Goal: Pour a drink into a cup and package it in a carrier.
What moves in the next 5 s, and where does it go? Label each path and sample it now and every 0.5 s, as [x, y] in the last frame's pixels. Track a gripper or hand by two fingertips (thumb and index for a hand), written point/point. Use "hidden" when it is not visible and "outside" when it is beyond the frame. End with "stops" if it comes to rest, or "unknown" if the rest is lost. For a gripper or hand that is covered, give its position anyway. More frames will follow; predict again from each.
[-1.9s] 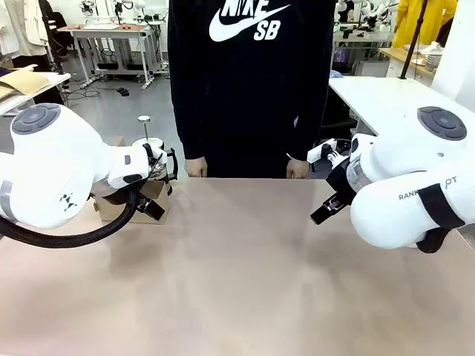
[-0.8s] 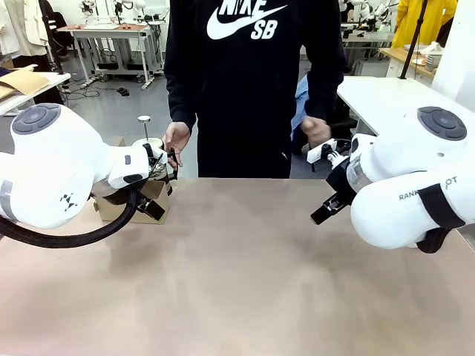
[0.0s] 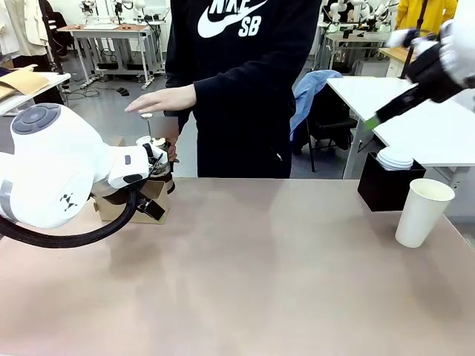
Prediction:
hand on the right: [141, 110]/[125, 111] [141, 120]/[122, 121] [140, 122]/[121, 122] [140, 122]/[120, 123] [141, 121]/[120, 125] [144, 119]/[121, 127] [145, 119]/[122, 131] [146, 121]/[124, 136] [147, 122]/[125, 141] [147, 124]/[125, 143] [143, 122]/[128, 142]
robot's right gripper: [395, 116]/[374, 125] [462, 139]/[461, 152] [467, 162]/[470, 176] outside outside [454, 209]/[459, 226] [450, 211]/[456, 228] [448, 210]/[455, 227] [440, 205]/[447, 221] [431, 206]/[436, 221] [416, 204]/[419, 218]

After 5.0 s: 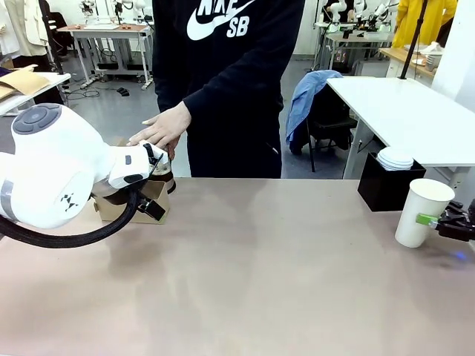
glass French press: [157, 164] [159, 133] [161, 125] [179, 122] [196, 120] [222, 116] [245, 120] [253, 124] [255, 122] [260, 120] [259, 124]
white paper cup: [423, 213] [416, 211] [417, 211] [372, 188] [326, 166] [294, 163] [285, 167] stops
hand on the left: [161, 139]/[168, 152] [151, 106]/[160, 119] [154, 98]/[160, 110] [171, 94]/[172, 109] [188, 90]/[185, 109] [212, 87]/[209, 107] [242, 92]/[236, 107] [257, 94]/[252, 108] [267, 94]/[262, 105] [275, 93]/[269, 104] [267, 93]/[261, 107]
hand on the right: [143, 122]/[128, 142] [148, 98]/[140, 102] [154, 89]/[146, 92] [177, 87]/[168, 88] [200, 84]/[190, 83] [229, 80]/[221, 78] [251, 84]/[260, 89] [260, 95]/[281, 105] [267, 95]/[287, 111] [273, 93]/[292, 112] [265, 93]/[284, 107]
robot's right gripper: [416, 204]/[419, 218] [403, 203]/[404, 215] [403, 204]/[405, 215] [395, 182]/[393, 192] [327, 150]/[319, 160] [284, 156]/[275, 164] [280, 161]/[272, 169] stops

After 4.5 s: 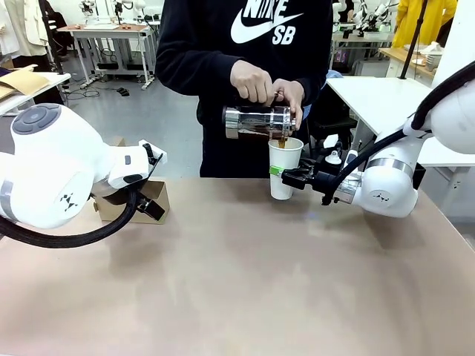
glass French press: [260, 120] [259, 124] [259, 128] [241, 136] [197, 149] [153, 162] [145, 165] stops
hand on the left: [275, 93]/[269, 104] [267, 93]/[261, 107] [260, 92]/[253, 110] [240, 99]/[234, 118] [200, 117]/[198, 132] [159, 135]/[162, 147] [153, 145]/[158, 154] [176, 170]/[172, 176] [198, 176]/[193, 181] [231, 154]/[236, 159] [258, 160]/[260, 192]
hand on the right: [273, 93]/[292, 112] [265, 93]/[284, 107] [258, 92]/[275, 103] [236, 97]/[249, 106] [194, 113]/[195, 119] [151, 128]/[141, 133] [197, 124]/[193, 135] [264, 133]/[266, 143] [340, 138]/[351, 144] [380, 145]/[393, 151] [352, 82]/[383, 99]

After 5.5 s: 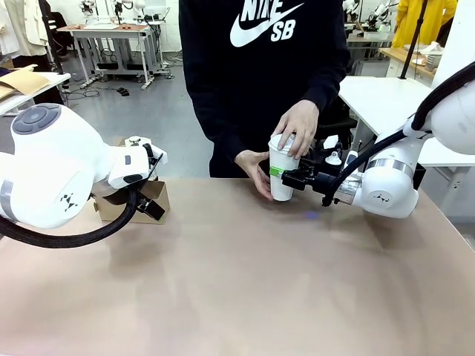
glass French press: [145, 165] [145, 165] [145, 165] [145, 165] [145, 165] [145, 165] [149, 160] [163, 143] [193, 138] [250, 112] [307, 90]
white paper cup: [285, 169] [285, 169] [285, 169] [285, 169] [285, 169] [285, 169] [285, 169] [285, 169] [285, 169] [302, 136] [318, 91]
white plastic lid: [286, 143] [287, 147] [288, 147] [287, 146] [287, 145] [287, 145] [287, 145] [287, 145] [287, 145] [305, 108] [322, 57]
hand on the left: [269, 154]/[272, 191] [271, 153]/[273, 191] [259, 156]/[258, 188] [194, 170]/[188, 180] [153, 150]/[155, 159] [145, 139]/[153, 150] [150, 133]/[158, 147] [159, 111]/[168, 125] [183, 108]/[186, 128] [237, 88]/[238, 105] [269, 76]/[270, 91]
hand on the right: [272, 136]/[280, 149] [270, 139]/[273, 154] [272, 138]/[279, 151] [275, 136]/[280, 147] outside outside outside outside [276, 136]/[281, 148] [279, 135]/[284, 143] [281, 134]/[286, 139]
robot's right gripper: [279, 162]/[271, 170] [280, 163]/[271, 171] [280, 163]/[272, 171] [280, 163]/[271, 170] [280, 163]/[271, 170] [280, 163]/[271, 170] [280, 163]/[271, 170] [280, 163]/[271, 170] [280, 163]/[271, 171] [291, 140]/[282, 147] [312, 87]/[306, 92]

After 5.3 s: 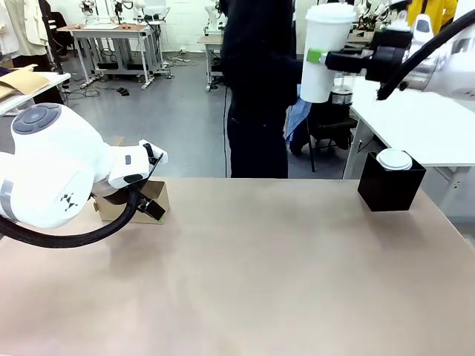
glass French press: [341, 79] hidden hidden [399, 73] [406, 83] [407, 86] stops
brown cardboard cup carrier: [131, 193] [131, 193] [131, 193] [131, 193] [131, 193] [131, 193] [131, 193] [131, 193] [130, 193] [129, 191] [143, 190]
white lidded paper cup: hidden hidden hidden [108, 183] [108, 183] [108, 183] [108, 183] [108, 183] [107, 183] [105, 180] [118, 178]
hand on the left: outside outside outside outside outside outside outside [361, 98]/[358, 106] [313, 135]/[318, 139] [323, 133]/[329, 136] [321, 133]/[328, 136]
robot's left gripper: [162, 219]/[138, 203] [162, 219]/[138, 203] [162, 219]/[138, 203] [157, 203]/[130, 186] [137, 153]/[102, 142] [124, 130]/[89, 126] [130, 146]/[105, 145] [131, 150]/[117, 149] [123, 152]/[120, 152] [122, 152]/[121, 152] [133, 137]/[132, 137]

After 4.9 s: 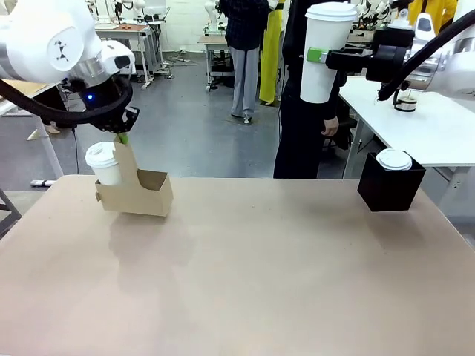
white paper cup: [325, 55] [325, 54] [325, 54] [325, 54] [318, 68] [305, 91] [292, 113] [283, 152] [281, 157] [274, 175] [265, 196]
white plastic lid: [331, 12] [331, 11] [331, 11] [331, 11] [324, 26] [312, 50] [300, 75] [286, 116] [284, 122] [277, 142] [268, 163]
brown cardboard cup carrier: [134, 184] [181, 213] [221, 238] [228, 247] stops
white lidded paper cup: [108, 173] [155, 200] [195, 223] [206, 230] [210, 234] stops
hand on the left: [321, 133]/[328, 136] [321, 133]/[327, 136] [318, 132]/[324, 135] [308, 129]/[314, 132] [290, 129]/[294, 132] [267, 132]/[267, 136] [245, 135]/[241, 139] [225, 131]/[224, 135] [238, 138]/[237, 142] [232, 155]/[230, 159] [219, 173]/[217, 177]
robot's left gripper: [127, 141]/[126, 141] [175, 146]/[174, 146] [227, 195]/[226, 195] [239, 202]/[238, 202] [249, 201]/[229, 200] [245, 183]/[219, 180] [165, 168]/[136, 152] [120, 171]/[100, 152] [122, 175]/[102, 155] [110, 192]/[96, 172] [109, 195]/[96, 175]
robot's right gripper: [314, 49]/[309, 53] [314, 49]/[309, 52] [314, 49]/[309, 52] [314, 49]/[309, 53] [314, 49]/[309, 52] [304, 68]/[304, 71] [275, 107]/[284, 117] [263, 146]/[275, 159] [263, 146]/[275, 160] [252, 175]/[265, 193] [244, 190]/[259, 209]

